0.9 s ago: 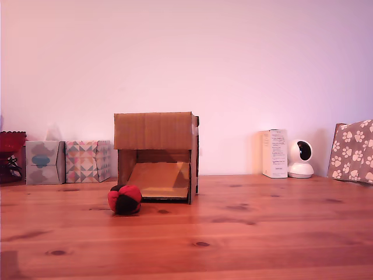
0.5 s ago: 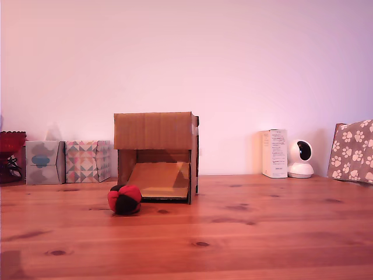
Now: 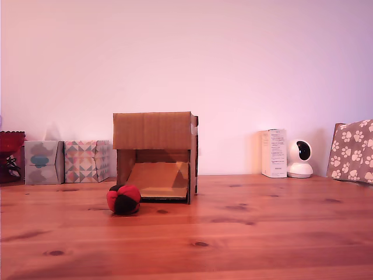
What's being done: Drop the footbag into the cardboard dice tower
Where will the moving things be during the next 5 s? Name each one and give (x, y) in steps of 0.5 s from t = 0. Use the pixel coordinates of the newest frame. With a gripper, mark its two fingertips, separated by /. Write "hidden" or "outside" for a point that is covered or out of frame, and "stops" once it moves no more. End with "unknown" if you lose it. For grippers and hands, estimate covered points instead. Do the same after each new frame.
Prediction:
red and black footbag: (125, 200) (125, 200) (125, 200) (125, 200) (125, 200) (125, 199) (123, 179) (118, 100) (131, 63) (150, 80) (150, 142)
gripper: outside outside (66, 146)/(66, 146) (76, 154)/(103, 147) (107, 173)/(140, 168) (115, 204)/(143, 202) (122, 195)/(128, 194) (111, 98)/(116, 96) (127, 55)/(131, 54) (155, 84)/(159, 83) (155, 108)/(166, 104)

